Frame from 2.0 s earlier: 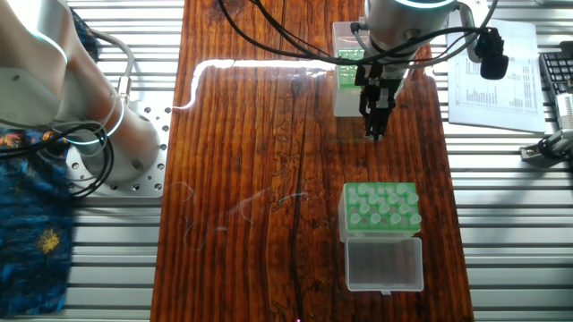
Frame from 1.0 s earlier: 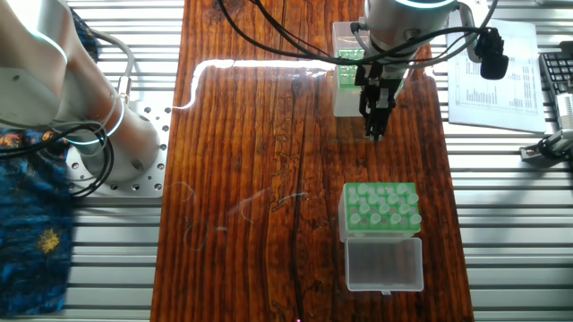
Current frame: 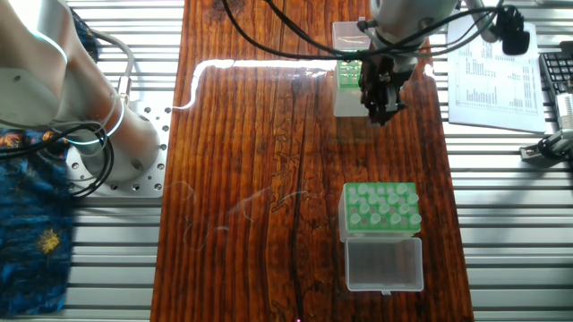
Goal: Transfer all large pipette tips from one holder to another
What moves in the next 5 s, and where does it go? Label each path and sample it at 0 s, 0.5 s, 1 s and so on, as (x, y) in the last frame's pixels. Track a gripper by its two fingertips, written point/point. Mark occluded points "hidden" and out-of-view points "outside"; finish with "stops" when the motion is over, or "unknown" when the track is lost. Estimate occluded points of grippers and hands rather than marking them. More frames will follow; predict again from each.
gripper: (366, 106)/(371, 120) (368, 113)/(368, 113) (369, 113)/(369, 113) (368, 113)/(368, 113) (367, 113)/(367, 113) (368, 113)/(368, 113) (369, 114)/(369, 114) (378, 132)/(378, 132) (396, 155)/(396, 155) (401, 161)/(401, 161) (401, 162)/(401, 162)

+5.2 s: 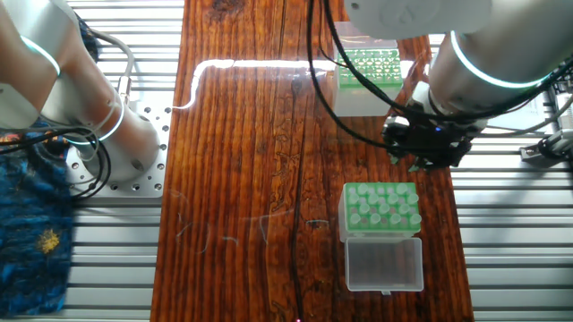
gripper: (397, 162)/(406, 166) (400, 169)/(411, 171) (396, 175)/(407, 176) (391, 175)/(412, 176) (390, 178)/(412, 177) (391, 184)/(413, 184) (391, 186)/(413, 185) (389, 188)/(411, 187) (387, 189)/(409, 189) (391, 189)/(404, 189) (392, 188)/(403, 188)

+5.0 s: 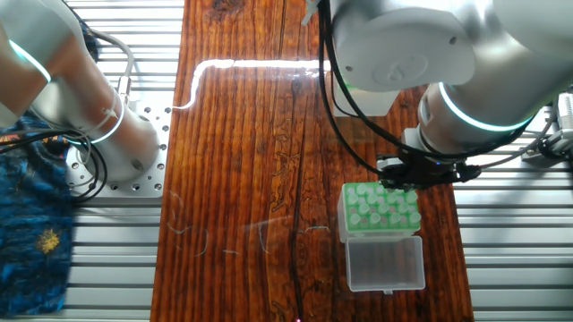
large clear pipette tip: (395, 193) (393, 192) (394, 191) (398, 191) (401, 190) (401, 188) (400, 186) (400, 184) (400, 182) stops
gripper: (392, 188)/(403, 188) (395, 185)/(400, 185) (397, 184)/(402, 184) (404, 184)/(409, 184) (407, 182)/(411, 182) (407, 179)/(412, 179) (406, 177)/(411, 177) (406, 174)/(411, 174) (408, 172)/(413, 172) (409, 171)/(414, 172) (414, 168)/(419, 168)

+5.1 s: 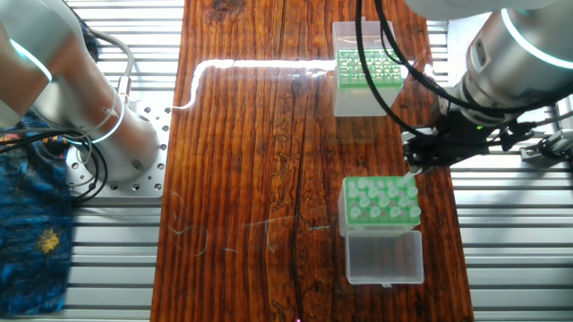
large clear pipette tip: (403, 180) (403, 177) (404, 175) (406, 173) (411, 169) (415, 165) (422, 157) (424, 148) (427, 128) (429, 109) (429, 92)
gripper: (414, 168)/(419, 168) (413, 164)/(418, 164) (412, 161)/(417, 161) (416, 159)/(421, 159) (422, 156)/(428, 156) (427, 151)/(433, 152) (435, 142)/(441, 142) (436, 130)/(442, 131) (448, 111)/(453, 113) (446, 89)/(452, 91) (442, 70)/(447, 72)

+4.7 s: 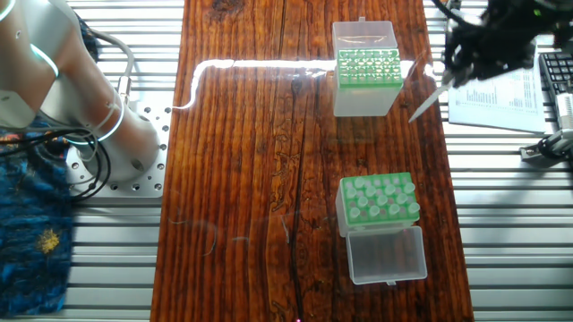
large clear pipette tip: (430, 101) (428, 87) (417, 75) (417, 63) (418, 56) (417, 52) (418, 51) (417, 54) (418, 55) (418, 50) (418, 44)
gripper: (443, 79)/(448, 81) (439, 63)/(444, 65) (429, 53)/(434, 55) (424, 46)/(429, 48) (421, 42)/(426, 44) (418, 40)/(423, 43) (420, 40)/(425, 42) (419, 41)/(424, 43) (422, 39)/(427, 41) (419, 41)/(424, 42) (421, 26)/(426, 27)

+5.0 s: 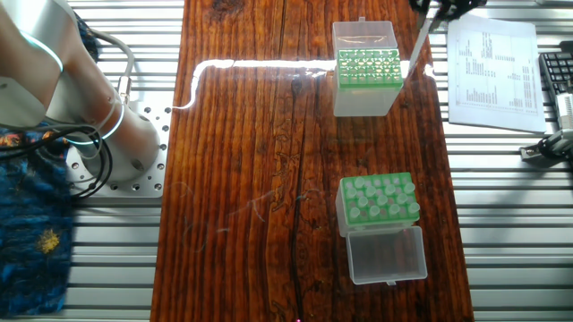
large clear pipette tip: (418, 44) (415, 36) (411, 28) (407, 21) (407, 20) (407, 20) (406, 21) (406, 21) (406, 22) (404, 25) (400, 34)
gripper: (421, 26)/(426, 27) (416, 11)/(421, 13) (411, 4)/(415, 6) (409, 4)/(414, 6) (409, 4)/(413, 6) (409, 4)/(413, 6) (407, 4)/(412, 6) (407, 5)/(411, 7) (406, 7)/(411, 9) stops

